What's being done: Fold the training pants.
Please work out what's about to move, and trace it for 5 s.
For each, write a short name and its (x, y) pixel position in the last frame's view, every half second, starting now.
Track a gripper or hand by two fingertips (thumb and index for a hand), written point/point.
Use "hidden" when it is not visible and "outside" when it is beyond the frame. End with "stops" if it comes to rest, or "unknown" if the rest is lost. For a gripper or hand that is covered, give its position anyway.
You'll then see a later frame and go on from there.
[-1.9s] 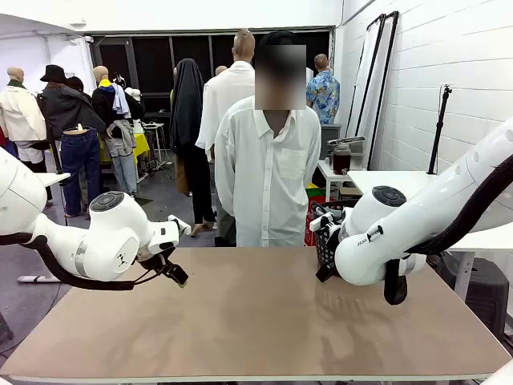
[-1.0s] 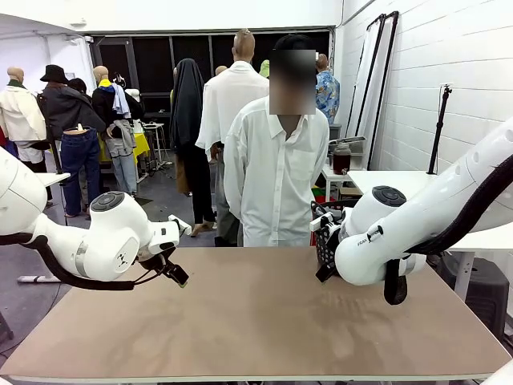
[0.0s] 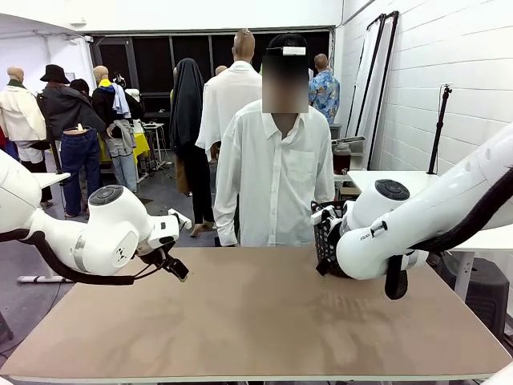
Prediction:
gray training pants: (347, 245) (347, 245) (347, 245) (347, 245) (347, 245) (347, 245) (347, 245) (347, 245) (347, 243) (333, 199) (303, 123)
hand on the left: (238, 259)/(233, 269) (253, 247)/(249, 255) (251, 247)/(247, 257) (240, 255)/(236, 265) (258, 230)/(254, 237) (297, 226)/(294, 233) (341, 227)/(340, 236) (354, 235)/(351, 244) (357, 233)/(352, 242) (346, 162)/(346, 172) (273, 90)/(283, 104)
robot's left gripper: (184, 279)/(163, 266) (185, 263)/(163, 250) (185, 251)/(161, 239) (185, 244)/(161, 232) stops
robot's right gripper: (343, 260)/(321, 274) (346, 238)/(323, 251) (349, 227)/(326, 240) (349, 217)/(325, 231) stops

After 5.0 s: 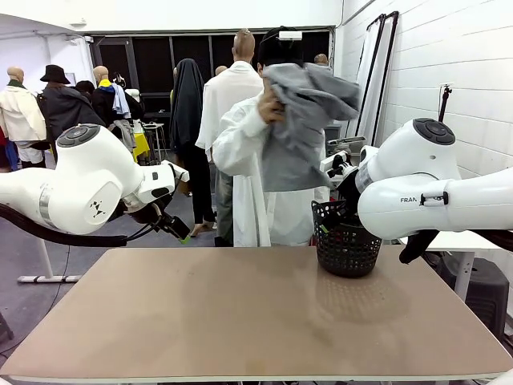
gray training pants: (303, 123) (268, 168) (242, 202) (252, 206) (258, 202) (254, 199) (256, 208) (254, 214) (247, 210) (238, 179) (237, 155)
hand on the left: (273, 90)/(283, 104) (248, 139)/(249, 149) (220, 183)/(214, 191) (234, 199)/(229, 213) (247, 187)/(245, 201) (244, 154)/(244, 160) (239, 161)/(242, 169) (228, 180)/(231, 192) (215, 165)/(219, 178) (194, 108)/(194, 119) (186, 64)/(181, 77)
hand on the right: outside outside (270, 187)/(276, 200) (274, 175)/(276, 183) (276, 151)/(276, 158) (275, 141)/(274, 147) (277, 158)/(271, 163) (284, 163)/(280, 169) (283, 153)/(279, 159) (292, 101)/(287, 109) (301, 57)/(295, 66)

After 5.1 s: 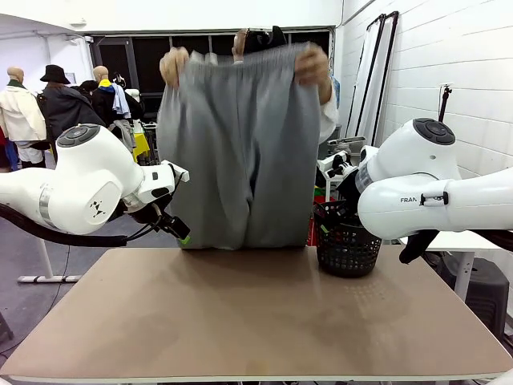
gray training pants: (239, 153) (248, 181) (256, 184) (261, 180) (261, 184) (267, 181) (260, 180) (252, 175) (245, 172) stops
hand on the left: (187, 61)/(181, 75) (196, 111)/(213, 104) (223, 110)/(236, 97) (217, 111)/(225, 101) (242, 105)/(241, 99) (234, 112)/(241, 124) (238, 104)/(246, 107) (239, 91)/(244, 98) (248, 82)/(251, 91) stops
hand on the right: (301, 53)/(296, 62) (289, 88)/(277, 108) (289, 95)/(277, 112) (295, 98)/(285, 113) (272, 106)/(258, 116) (276, 103)/(265, 111) (271, 100)/(264, 106) (285, 146)/(283, 150) (281, 216)/(280, 230) (281, 204)/(280, 216) (286, 185)/(285, 196)

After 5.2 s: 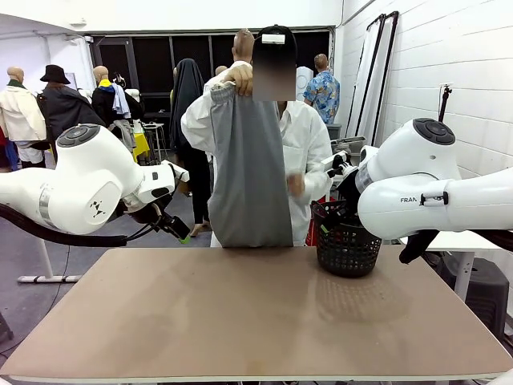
gray training pants: (250, 171) (255, 175) (254, 179) (251, 180) (250, 171) (246, 160) (247, 171) (251, 200) (256, 210) stops
hand on the left: (248, 83)/(251, 95) (244, 99)/(246, 111) (242, 110)/(245, 121) (243, 109)/(247, 119) (246, 94)/(248, 106) (251, 73)/(252, 86) (252, 88)/(252, 100) (255, 128)/(255, 141) (262, 142)/(263, 154) (264, 145)/(264, 158) (263, 147)/(265, 159)
hand on the right: (288, 178)/(287, 188) (277, 134)/(272, 142) (267, 109)/(258, 114) (266, 109)/(256, 114) (287, 125)/(286, 130) (305, 177)/(311, 181) (299, 216)/(300, 224) outside outside outside outside
robot's left gripper: (186, 240)/(161, 228) (186, 240)/(161, 228) (186, 240)/(161, 228) (186, 240)/(161, 228) (186, 240)/(161, 228) (186, 240)/(161, 228) (186, 240)/(161, 228) (186, 240)/(161, 228) (186, 240)/(161, 228) (185, 240)/(161, 228) (174, 248)/(156, 231)

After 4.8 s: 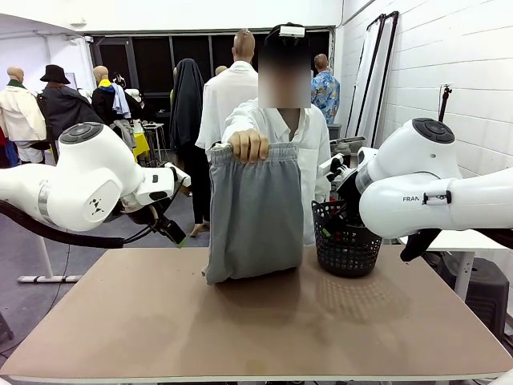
robot's left gripper: (181, 244)/(159, 229) (163, 255)/(153, 234) (156, 258)/(154, 235) (157, 257)/(160, 233) (171, 250)/(180, 226) (189, 239)/(194, 215) (197, 236)/(200, 213) (203, 232)/(205, 209) (210, 229)/(212, 206) (218, 226)/(219, 203) (226, 212)/(224, 191)
robot's right gripper: (348, 216)/(327, 232) (347, 216)/(336, 238) (348, 214)/(342, 238) (346, 215)/(341, 239) (329, 211)/(328, 235) (317, 212)/(316, 234) (314, 205)/(313, 227) (310, 203)/(309, 224) (307, 203)/(306, 223) (302, 197)/(301, 217) (295, 195)/(295, 215)

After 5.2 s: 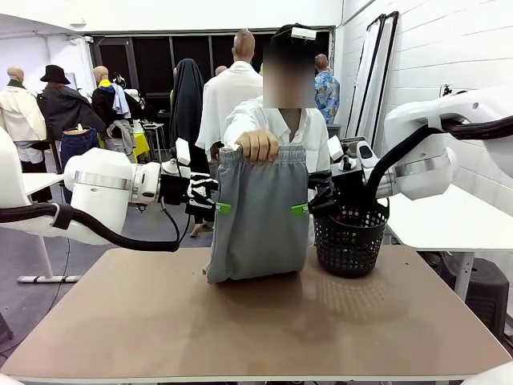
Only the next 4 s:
hand on the left: (272, 148)/(272, 160) (273, 148)/(273, 162) (273, 149)/(273, 162) (271, 148)/(272, 162) (272, 147)/(272, 160) (272, 146)/(273, 159) (272, 144)/(274, 154) (270, 142)/(276, 146) (268, 140)/(278, 137)
robot's left gripper: (230, 209)/(227, 188) (235, 202)/(231, 184) (239, 193)/(235, 177) (240, 189)/(237, 175) (245, 185)/(243, 175) (247, 181)/(247, 178) stops
robot's right gripper: (292, 191)/(292, 211) (288, 180)/(288, 199) (286, 181)/(286, 198) (283, 172)/(283, 185) (278, 174)/(278, 183) (275, 174)/(275, 177) stops

